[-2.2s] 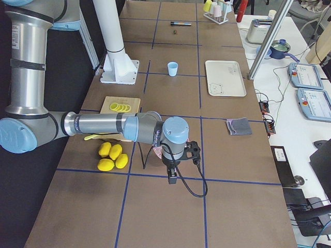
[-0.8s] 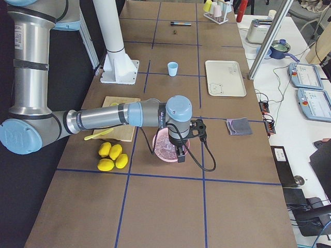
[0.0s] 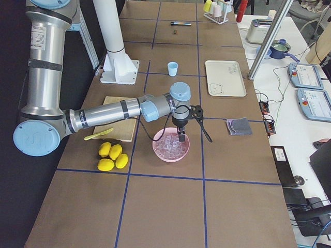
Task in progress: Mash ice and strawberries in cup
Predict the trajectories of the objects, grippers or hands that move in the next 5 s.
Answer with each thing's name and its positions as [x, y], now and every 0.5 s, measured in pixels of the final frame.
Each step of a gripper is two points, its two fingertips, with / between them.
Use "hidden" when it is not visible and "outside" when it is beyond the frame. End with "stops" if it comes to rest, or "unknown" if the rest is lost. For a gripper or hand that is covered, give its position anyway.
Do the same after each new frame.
clear ice cube: [179, 150] [179, 150] [179, 150] [179, 147] [179, 143] [185, 121] [192, 94] [183, 75] [172, 61] [172, 62] hidden
robot's right gripper: [179, 126]/[181, 140] [176, 133]/[178, 146] [175, 139]/[177, 151] [174, 140]/[176, 150] [175, 141]/[176, 145] [185, 127]/[186, 131] [192, 93]/[193, 96] [182, 69]/[182, 72] [172, 59]/[172, 61] [172, 61]/[172, 63] [172, 62]/[172, 66]

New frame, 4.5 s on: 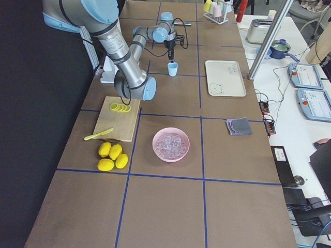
robot's right gripper: [172, 61]/[172, 63] [172, 62]/[172, 66] [177, 59]/[175, 66] [185, 71]/[185, 80] [179, 92]/[179, 104] [173, 109]/[169, 121] [174, 122]/[170, 133] [169, 130]/[166, 140] [167, 135]/[163, 143] [167, 136]/[164, 144] [167, 138]/[164, 145]

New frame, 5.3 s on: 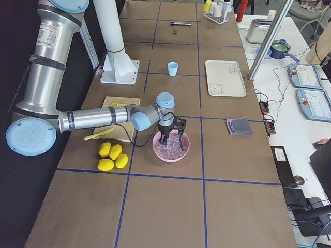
clear ice cube: [162, 144] [163, 140] [166, 124] [168, 100] [171, 76] [172, 63] [172, 61] hidden hidden hidden hidden
robot's right gripper: [167, 138]/[165, 145] [167, 138]/[166, 141] [172, 114]/[171, 117] [176, 86]/[176, 89] [172, 67]/[173, 70] [172, 61]/[172, 62] [173, 61]/[173, 63] [171, 60]/[170, 66] [176, 59]/[175, 67] [183, 73]/[184, 82] [181, 98]/[181, 109]

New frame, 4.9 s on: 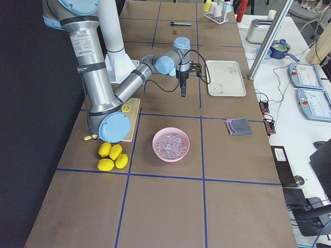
clear ice cube: [169, 149] [169, 149] [169, 149] [169, 149] [169, 148] [169, 148] [169, 147] [177, 126] [185, 102] [180, 87] [174, 72]
robot's right gripper: [182, 92]/[182, 103] [175, 119]/[174, 131] [170, 132]/[168, 145] [170, 138]/[169, 148] [170, 140]/[169, 150] [169, 144]/[168, 150] [170, 145]/[169, 149] [178, 130]/[178, 133] [186, 100]/[187, 103] [179, 74]/[179, 76] [170, 64]/[171, 66]

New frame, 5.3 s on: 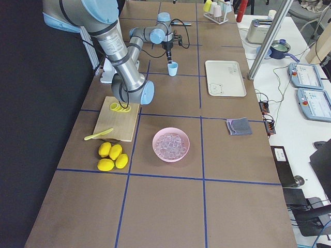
robot's left gripper: [176, 1]/[174, 4] [176, 1]/[174, 4] [176, 1]/[174, 4] outside/[175, 3] outside/[175, 3] outside/[176, 3] outside/[178, 2] outside/[181, 2] [184, 1]/[181, 5] [179, 11]/[177, 16] [178, 19]/[176, 24]
robot's right gripper: [170, 62]/[170, 64] [171, 61]/[171, 63] [171, 60]/[171, 64] [178, 57]/[178, 65] [196, 71]/[198, 81] [204, 108]/[211, 121] [190, 147]/[196, 164] [175, 164]/[177, 183] [175, 167]/[176, 186] stops

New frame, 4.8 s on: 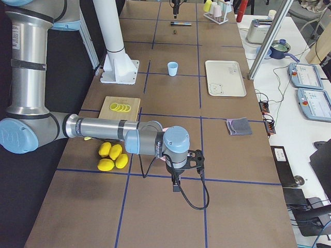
red strawberry: [175, 32] [175, 32] [175, 32] [175, 32] [175, 32] [176, 32] [177, 33] [175, 44] [173, 57] [172, 66] hidden
robot's left gripper: [178, 15]/[176, 20] [178, 24]/[176, 28] [177, 28]/[175, 33] [176, 30]/[175, 33] [176, 31]/[176, 33] [179, 29]/[178, 31] [177, 32]/[177, 34] [173, 47]/[173, 49] [172, 58]/[172, 61] [171, 57]/[171, 62] [172, 50]/[171, 57]

